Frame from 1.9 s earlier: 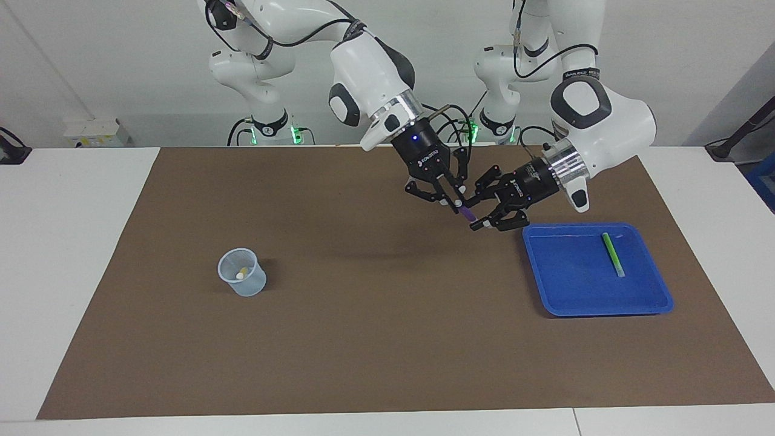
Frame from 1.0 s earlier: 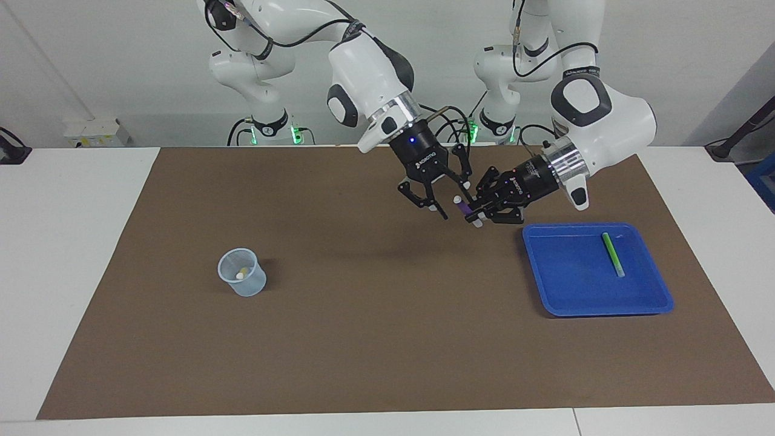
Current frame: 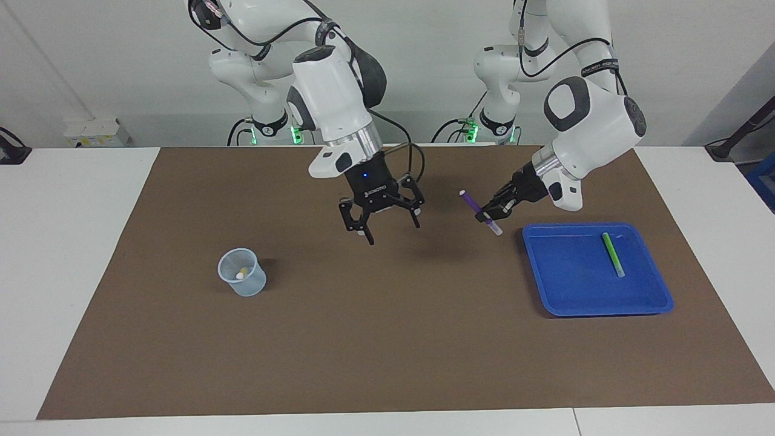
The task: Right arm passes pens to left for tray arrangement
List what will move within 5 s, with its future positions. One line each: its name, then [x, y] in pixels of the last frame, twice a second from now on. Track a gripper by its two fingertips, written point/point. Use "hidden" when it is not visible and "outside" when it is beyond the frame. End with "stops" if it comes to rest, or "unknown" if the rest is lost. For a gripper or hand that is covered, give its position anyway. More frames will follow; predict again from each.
purple pen: [481, 212] [515, 224] [548, 238] [570, 249] [591, 260] [589, 264] stops
yellow pen: [243, 274] [243, 274] [243, 274] [243, 274] [243, 274] [243, 274] [243, 274] [243, 274] [242, 274] [234, 265] [234, 251]
robot's left gripper: [496, 223]/[500, 221] [515, 226]/[521, 226] [547, 238]/[553, 238] [577, 252]/[584, 253] [586, 263]/[592, 263] [584, 266]/[590, 266] [583, 268]/[589, 268] [584, 269]/[590, 269] [584, 270]/[590, 270] [580, 269]/[602, 268] [577, 268]/[608, 266]
robot's right gripper: [324, 243]/[367, 232] [258, 239]/[300, 233] [228, 250]/[263, 242] [228, 264]/[256, 257] [229, 275]/[253, 267] [228, 279]/[248, 272] [233, 278]/[247, 272] [236, 277]/[245, 274] [236, 277]/[243, 274] [229, 269]/[237, 266] [230, 236]/[238, 233]

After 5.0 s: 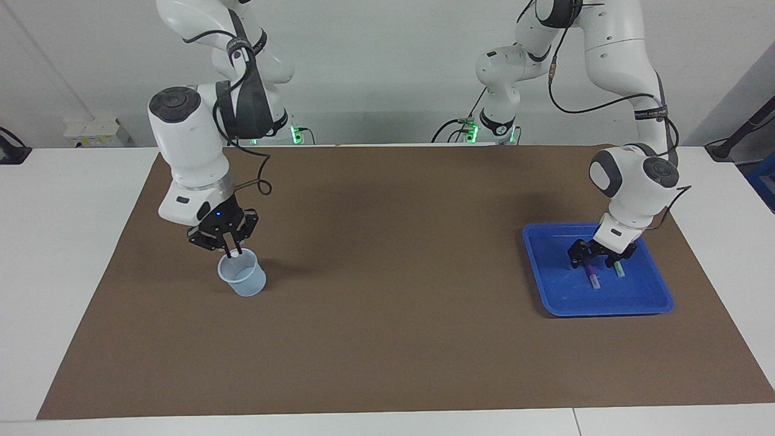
yellow pen: [234, 252] [255, 230] [281, 215] [326, 214] [390, 209] [423, 209] [447, 215] [472, 203] [481, 197] [484, 200] [487, 200]
robot's left gripper: [577, 268]/[608, 266] [576, 266]/[608, 265] [593, 260]/[629, 260] [589, 244]/[626, 246] [577, 225]/[605, 220] [543, 215]/[552, 197] [542, 218]/[538, 193] [541, 227]/[529, 199] [518, 228]/[504, 196] [503, 223]/[494, 201] [494, 214]/[491, 207]
robot's right gripper: [230, 237]/[238, 234] [245, 222]/[254, 219] [282, 214]/[290, 212] [311, 214]/[320, 213] [382, 207]/[390, 207] [414, 206]/[421, 205] [444, 207]/[452, 205] [463, 195]/[471, 191] [474, 185]/[483, 181] [475, 188]/[483, 185] [474, 192]/[482, 188]

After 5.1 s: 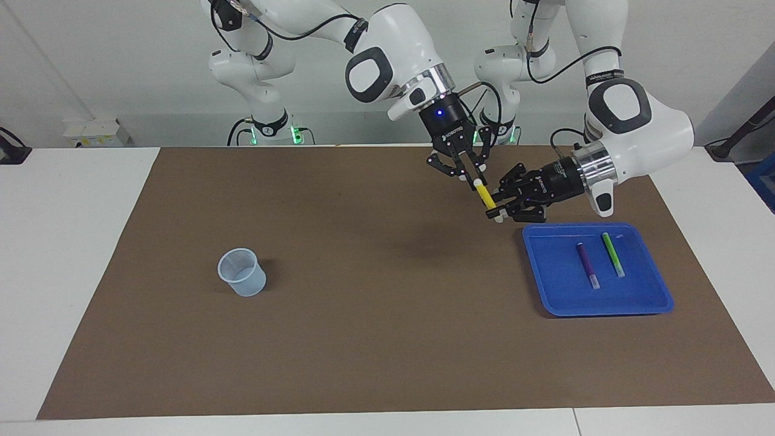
yellow pen: [488, 200] [492, 197] [493, 197] [493, 196] [495, 195] [498, 199] [512, 205] [532, 219] [538, 233] [549, 247] [559, 256]
robot's left gripper: [490, 215]/[486, 204] [489, 219]/[482, 199] [493, 217]/[488, 201] [490, 210]/[488, 204] [491, 209]/[489, 203] [496, 213]/[496, 208] [508, 217]/[512, 215] [527, 228]/[534, 229] [535, 241]/[542, 242] [548, 255]/[555, 255] [551, 265]/[557, 266]
robot's right gripper: [477, 189]/[485, 185] [481, 185]/[489, 181] [481, 186]/[490, 182] [482, 187]/[490, 183] [478, 189]/[494, 181] [456, 194]/[500, 173] [398, 210]/[442, 199] [299, 212]/[344, 205] [239, 200]/[284, 197] [215, 193]/[262, 188] [210, 194]/[257, 189]

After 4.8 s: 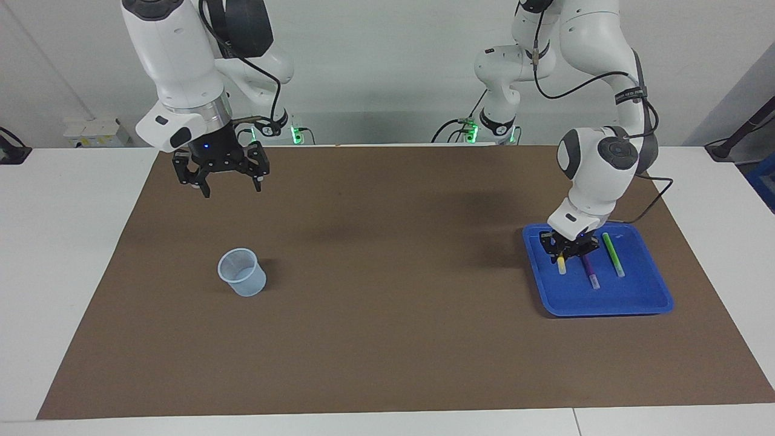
robot's left gripper: [555, 262]/[562, 263] [552, 266]/[559, 266] [550, 266]/[557, 267] [549, 268]/[555, 268] [545, 268]/[559, 269] [544, 269]/[561, 269] [548, 270]/[570, 271] [555, 273]/[590, 273] [569, 256]/[607, 256] [575, 219]/[617, 218] [566, 177]/[610, 178]
robot's right gripper: [209, 194]/[256, 189] [195, 196]/[242, 193] [179, 197]/[225, 195] [175, 186]/[221, 185] stops

